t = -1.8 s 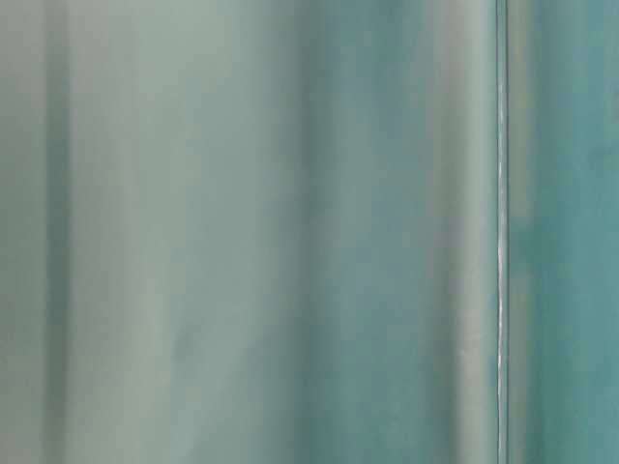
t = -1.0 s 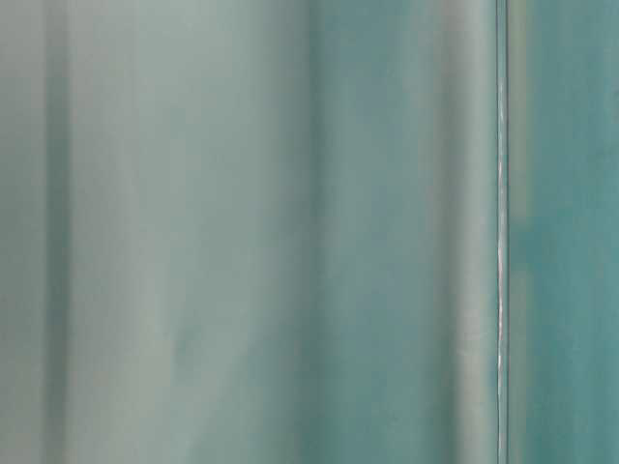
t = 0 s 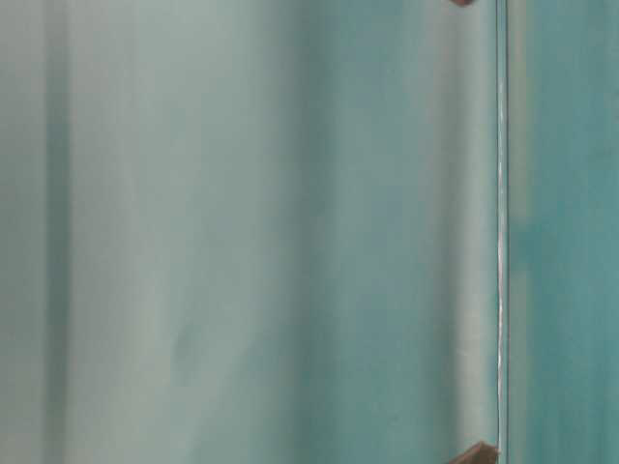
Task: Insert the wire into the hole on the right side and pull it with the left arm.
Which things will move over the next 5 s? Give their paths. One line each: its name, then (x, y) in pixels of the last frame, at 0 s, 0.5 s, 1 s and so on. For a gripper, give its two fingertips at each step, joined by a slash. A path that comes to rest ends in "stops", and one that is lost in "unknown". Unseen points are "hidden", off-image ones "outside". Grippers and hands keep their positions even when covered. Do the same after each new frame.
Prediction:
thin white wire: hidden hidden hidden hidden hidden hidden hidden hidden hidden (576, 122) (508, 93)
right gripper: (462, 3)/(503, 0) (532, 43)/(568, 28) (594, 82)/(617, 56) (617, 112)/(617, 83) (617, 129)/(617, 101) (617, 136)/(617, 118) (617, 135)/(617, 125) (617, 134)/(617, 130) (617, 135)/(617, 131) (573, 131)/(580, 123) (502, 105)/(514, 95)
left gripper: (489, 446)/(510, 462) (503, 442)/(523, 462) (514, 440)/(533, 462) (513, 439)/(531, 461) (515, 440)/(533, 462) (516, 442)/(535, 462) (516, 442)/(535, 462) (517, 442)/(535, 462) (519, 443)/(537, 462) (504, 437)/(523, 459) (487, 424)/(509, 446)

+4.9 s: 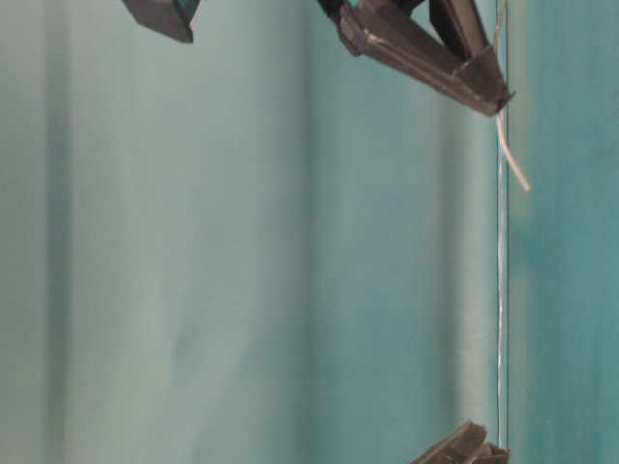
thin white wire: (499, 95) (542, 86) (585, 76) hidden hidden hidden hidden hidden hidden hidden hidden
right gripper: (494, 111)/(506, 101) (534, 80)/(547, 71) (574, 50)/(588, 41) outside outside outside outside outside outside outside outside
left gripper: (478, 426)/(499, 449) (525, 413)/(549, 438) (572, 399)/(598, 428) (603, 372)/(617, 402) (617, 340)/(617, 372) outside outside outside outside outside outside

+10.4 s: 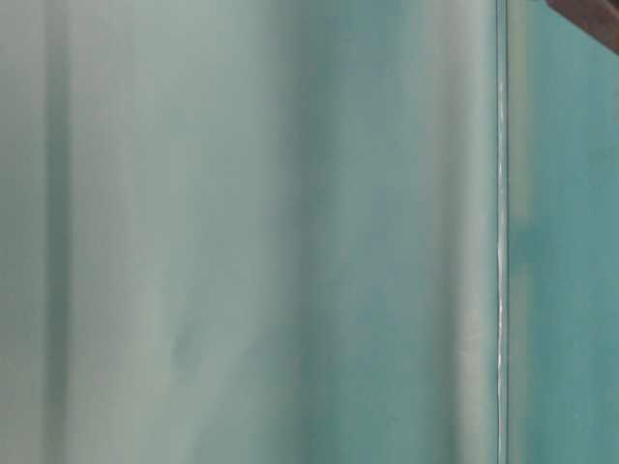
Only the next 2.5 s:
right gripper: (617, 87)/(617, 80) (617, 90)/(617, 75) (617, 95)/(617, 73) (560, 87)/(614, 66) (498, 73)/(548, 56) (461, 69)/(505, 52)

